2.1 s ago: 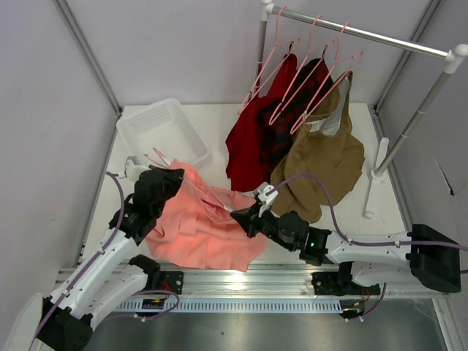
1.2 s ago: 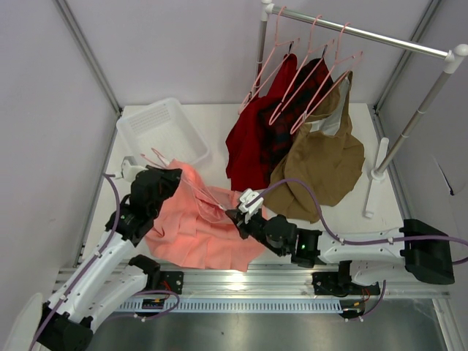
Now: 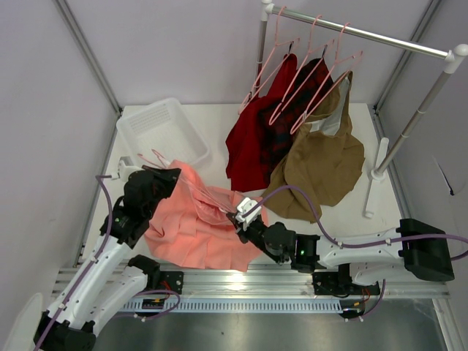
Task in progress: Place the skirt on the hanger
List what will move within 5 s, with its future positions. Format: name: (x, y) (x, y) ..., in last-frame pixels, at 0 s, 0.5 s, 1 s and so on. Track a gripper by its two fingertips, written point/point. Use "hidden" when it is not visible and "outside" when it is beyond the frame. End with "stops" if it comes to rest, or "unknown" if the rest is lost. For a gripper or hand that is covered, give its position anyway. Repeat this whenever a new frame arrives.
robot's right gripper: (227, 214)/(227, 214) (229, 212)/(229, 212) (231, 213)/(231, 213) (228, 216)/(228, 216) (227, 216)/(227, 216) (228, 214)/(228, 214) (228, 211)/(228, 211) (228, 210)/(228, 210) (216, 232)/(220, 224) (198, 248)/(199, 235) (206, 239)/(207, 228)

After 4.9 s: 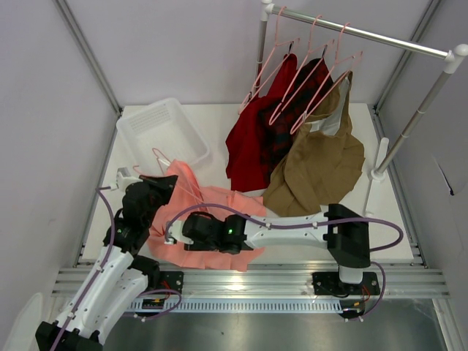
robot's right gripper: (206, 240)/(206, 228) (210, 227)/(210, 227) (208, 219)/(208, 219) (204, 228)/(209, 218) (202, 234)/(204, 228) (205, 228)/(207, 222) (209, 227)/(211, 220) (212, 221)/(212, 221) (216, 211)/(216, 211) (223, 206)/(223, 206) (219, 209)/(219, 209)

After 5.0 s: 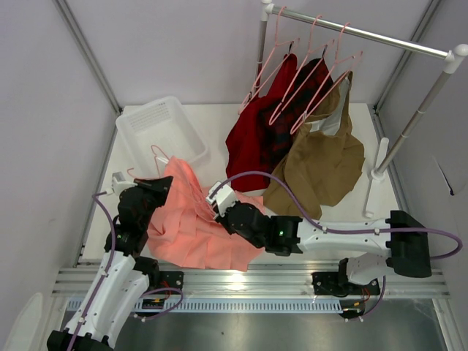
pink pleated skirt: (203, 222) (202, 222) (201, 222) (200, 222) (198, 221) (190, 214) stops
pink hanger: (177, 186) (177, 187) (176, 188) (172, 187) (165, 183) (156, 171) (167, 167) (173, 164) (176, 160) (179, 156) (187, 160)
robot's left gripper: (171, 178)/(171, 178) (172, 178)/(172, 178) (172, 180)/(172, 180) (172, 182)/(172, 182) (165, 176)/(165, 176) (162, 158)/(162, 158) (173, 154)/(173, 154) (185, 141)/(185, 141) (179, 135)/(179, 135) (182, 135)/(182, 135) (180, 134)/(187, 129)
robot's right gripper: (219, 210)/(219, 210) (216, 211)/(216, 211) (212, 209)/(212, 209) (200, 205)/(200, 205) (205, 213)/(221, 193) (245, 178)/(269, 166) (234, 197)/(256, 180) (190, 192)/(216, 175) (181, 179)/(201, 168) (185, 171)/(191, 167) (194, 167)/(194, 167)

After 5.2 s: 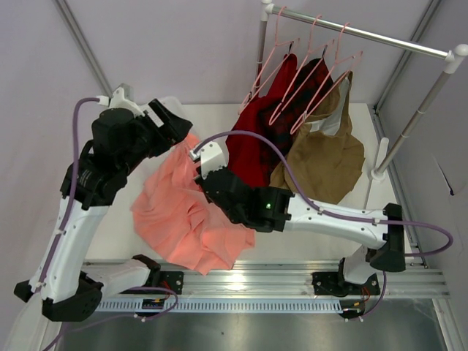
pink pleated skirt: (192, 214) (225, 206) (258, 185) (291, 164) (324, 143) (398, 156) (395, 181) (356, 187) (351, 180) (374, 170) (362, 167)
pink hanger: (189, 161) (250, 158) (297, 129) (345, 100) (393, 71) (464, 87) (431, 119) (392, 127) (407, 117) (418, 115) (404, 107)
robot's left gripper: (170, 135)/(190, 123) (150, 135)/(177, 127) (147, 133)/(175, 126) (152, 134)/(180, 128) (158, 133)/(186, 127) (166, 132)/(193, 127) (175, 132)/(202, 127) (177, 137)/(203, 133) (180, 139)/(206, 135) stops
robot's right gripper: (205, 174)/(205, 174) (253, 178)/(253, 178) (296, 176)/(296, 176) (336, 145)/(336, 145) (385, 98)/(385, 98) outside (443, 153)/(443, 153) (386, 154)/(386, 154) (383, 149)/(383, 149) (412, 137)/(412, 137) (398, 132)/(398, 132)

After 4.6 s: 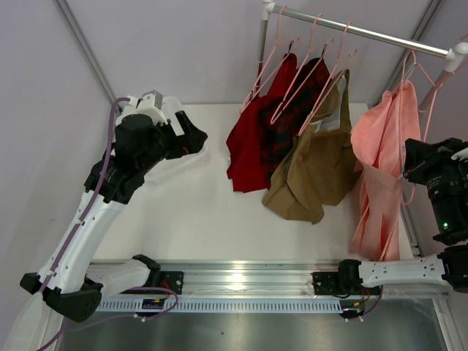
pink pleated skirt: (382, 167) (354, 166) (354, 168) (361, 168) (387, 167) (408, 170) (388, 174) (330, 169) (354, 161) (382, 174) (353, 174)
pink hanger: (419, 116) (398, 103) (398, 103) (410, 101) (437, 100) (452, 103) (432, 105) (359, 98) (397, 100) (401, 119) (393, 109)
robot's left gripper: (180, 140)/(206, 134) (181, 141)/(206, 134) (183, 146)/(208, 140) (183, 145)/(208, 140) (189, 141)/(214, 139) (191, 142)/(215, 140) (191, 144)/(215, 143) (185, 145)/(210, 144) (182, 146)/(207, 146) (184, 147)/(209, 146) (186, 149)/(211, 148)
robot's right gripper: (410, 138)/(410, 138) (387, 130)/(387, 130) (393, 129)/(393, 129) (392, 130)/(392, 130) outside (441, 135)/(441, 135) (407, 140)/(407, 140) (337, 129)/(337, 129) (405, 124)/(405, 124) (390, 145)/(390, 145) (385, 139)/(385, 139)

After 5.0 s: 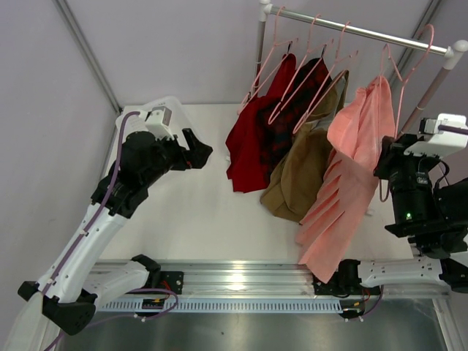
pink pleated skirt: (350, 173) (360, 164) (378, 161) (400, 164) (376, 163) (368, 155) (383, 152) (358, 159) (331, 166) (336, 175) (353, 183)
pink hanger: (393, 108) (402, 102) (441, 97) (452, 93) (431, 96) (408, 91) (403, 87) (386, 94) (367, 101) (370, 109) (382, 118)
robot's left gripper: (186, 149)/(211, 148) (189, 148)/(213, 148) (188, 150)/(213, 149) (190, 149)/(215, 148) (192, 147)/(216, 149) (193, 148)/(216, 151) stops
robot's right gripper: (386, 136)/(386, 136) (397, 129)/(397, 129) (437, 121)/(437, 121) (446, 122)/(446, 122) (407, 120)/(407, 120) (394, 111)/(394, 111) (394, 122)/(394, 122) (346, 122)/(346, 122) (344, 132)/(344, 132) (369, 143)/(369, 143) (382, 140)/(382, 140)

